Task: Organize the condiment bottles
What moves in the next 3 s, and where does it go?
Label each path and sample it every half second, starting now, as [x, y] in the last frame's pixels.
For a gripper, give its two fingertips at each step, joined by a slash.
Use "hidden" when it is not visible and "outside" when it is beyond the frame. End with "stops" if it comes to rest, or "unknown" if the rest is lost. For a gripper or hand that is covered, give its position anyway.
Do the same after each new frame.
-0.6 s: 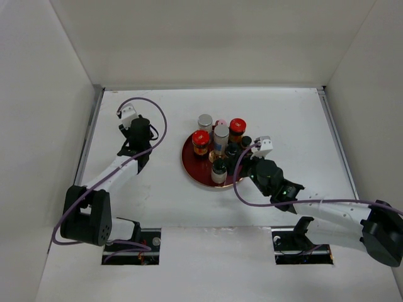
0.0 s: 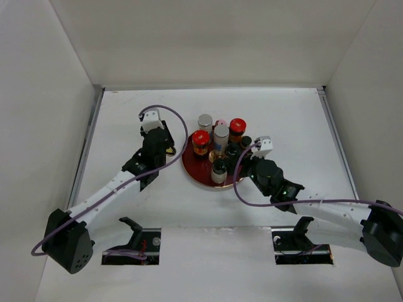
small yellow-label bottle: [168, 147] [185, 159] [198, 162] [202, 161] stops
robot's left gripper: [159, 132]/[166, 130] [180, 142]/[187, 142] [195, 148]/[202, 149] [188, 145]/[212, 147] [180, 135]/[204, 135] [137, 155]/[156, 143] [143, 160]/[162, 148]
robot's right gripper: [224, 158]/[241, 156] [224, 158]/[241, 155] [224, 158]/[241, 155] [224, 158]/[241, 155] [230, 153]/[248, 151] [255, 144]/[273, 150] [261, 144]/[276, 153]

